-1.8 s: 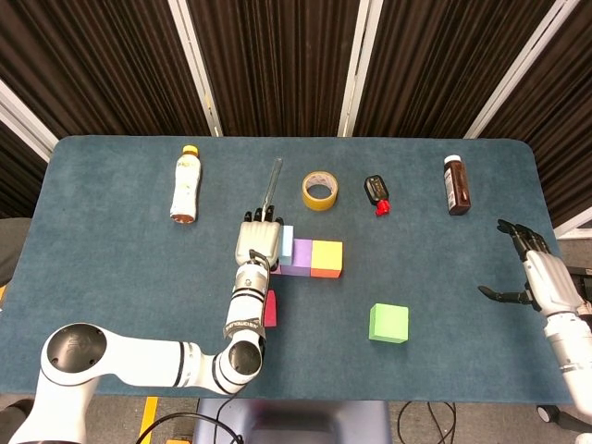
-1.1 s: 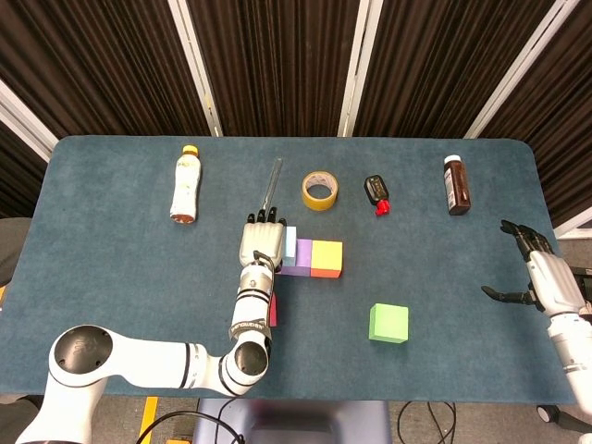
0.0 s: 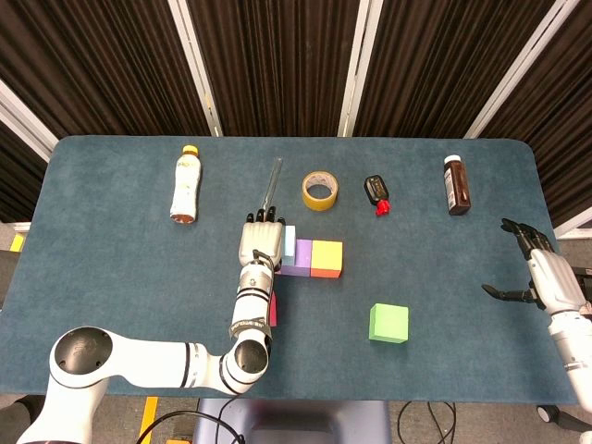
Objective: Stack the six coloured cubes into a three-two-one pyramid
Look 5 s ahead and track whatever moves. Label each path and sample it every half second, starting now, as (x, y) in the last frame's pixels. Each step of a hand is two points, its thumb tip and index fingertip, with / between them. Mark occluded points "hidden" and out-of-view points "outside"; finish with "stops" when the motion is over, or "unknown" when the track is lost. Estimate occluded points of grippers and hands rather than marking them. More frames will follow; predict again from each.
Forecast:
green cube: (388, 323) (388, 323) (388, 323) (388, 323) (388, 323) (389, 317) (381, 284) (342, 245) (325, 243) (315, 246) (313, 247)
left robot hand: (278, 268)/(282, 220) (279, 269)/(284, 215) (281, 270)/(289, 216) (229, 240)/(235, 186) (168, 242)/(174, 190) (140, 269)/(145, 219) (130, 273)/(133, 222) (122, 277)/(123, 227) (123, 283)/(125, 234) (121, 288)/(123, 239) (123, 291)/(124, 242)
right robot hand: (482, 286)/(501, 227) (483, 286)/(502, 228) (482, 290)/(501, 229) (445, 327)/(449, 265) (412, 346)/(409, 287) (390, 337)/(386, 286) (382, 304)/(378, 261) (343, 262)/(338, 220) (325, 259)/(321, 219) (315, 262)/(313, 223) (311, 263)/(311, 223)

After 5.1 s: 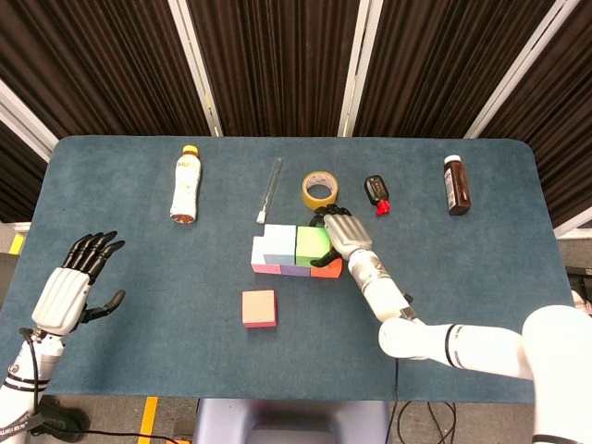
left robot hand: (123, 291)/(125, 242) (123, 292)/(125, 243) (123, 293)/(125, 244) (124, 293)/(126, 244) (129, 290)/(132, 242) (140, 283)/(147, 237) (149, 283)/(155, 239) (147, 292)/(150, 247) stops
right robot hand: (311, 263)/(311, 223) (310, 262)/(310, 223) (310, 263)/(309, 222) (311, 263)/(308, 217) (319, 262)/(316, 207) (326, 257)/(321, 199) (308, 259)/(302, 202) (282, 264)/(281, 215) (282, 264)/(284, 221) stops

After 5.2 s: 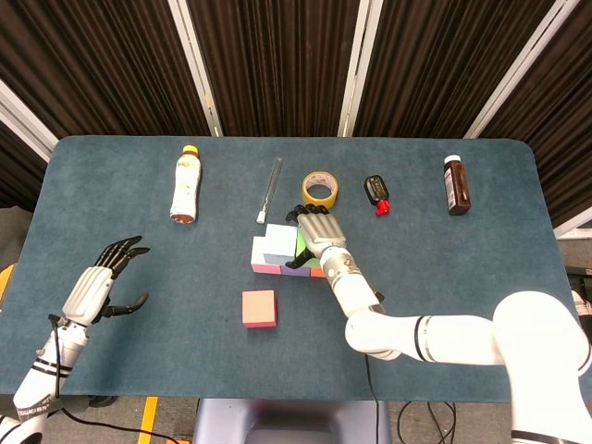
left robot hand: (147, 294)/(150, 249) (184, 293)/(195, 247) (217, 291)/(236, 245) (237, 292)/(256, 247) (245, 297)/(265, 254) (244, 297)/(264, 254) (227, 290)/(245, 245) (193, 288)/(203, 239) (170, 292)/(174, 242) (168, 298)/(171, 248) (167, 299)/(170, 250)
right robot hand: (286, 265)/(287, 219) (326, 248)/(331, 196) (356, 236)/(363, 180) (344, 243)/(349, 190) (334, 247)/(340, 194) (333, 248)/(339, 195) (339, 254)/(342, 197) (331, 286)/(313, 227) (307, 324)/(269, 274) (282, 330)/(249, 290) (272, 328)/(243, 288)

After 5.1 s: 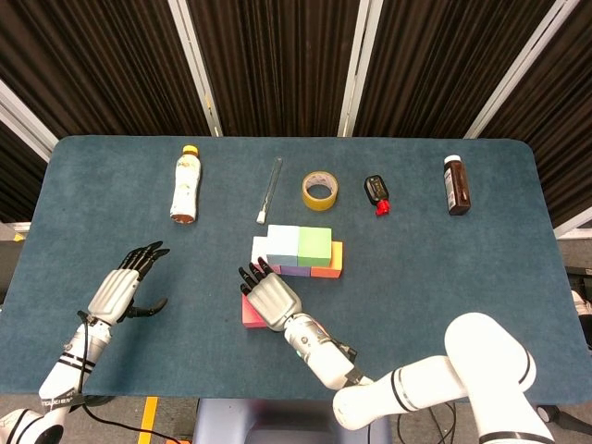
red cube: (259, 309) (257, 309) (257, 303) (293, 266) (293, 240) (295, 233) stops
right robot hand: (271, 328)/(242, 288) (268, 328)/(240, 290) (273, 322)/(242, 280) (310, 287)/(279, 239) (308, 260)/(279, 212) (307, 253)/(283, 204) stops

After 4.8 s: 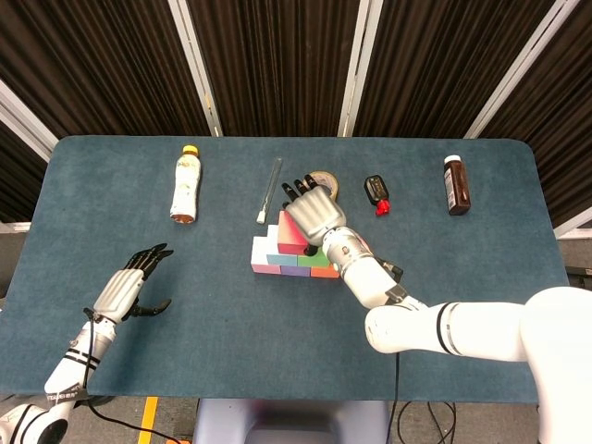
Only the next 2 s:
left robot hand: (170, 300)/(173, 251) (169, 300)/(173, 251) (169, 299)/(172, 250) (151, 294)/(151, 243) (127, 288)/(123, 235)
right robot hand: (307, 253)/(284, 204) (308, 254)/(283, 205) (308, 255)/(281, 202) (327, 249)/(304, 188) (355, 241)/(340, 174)

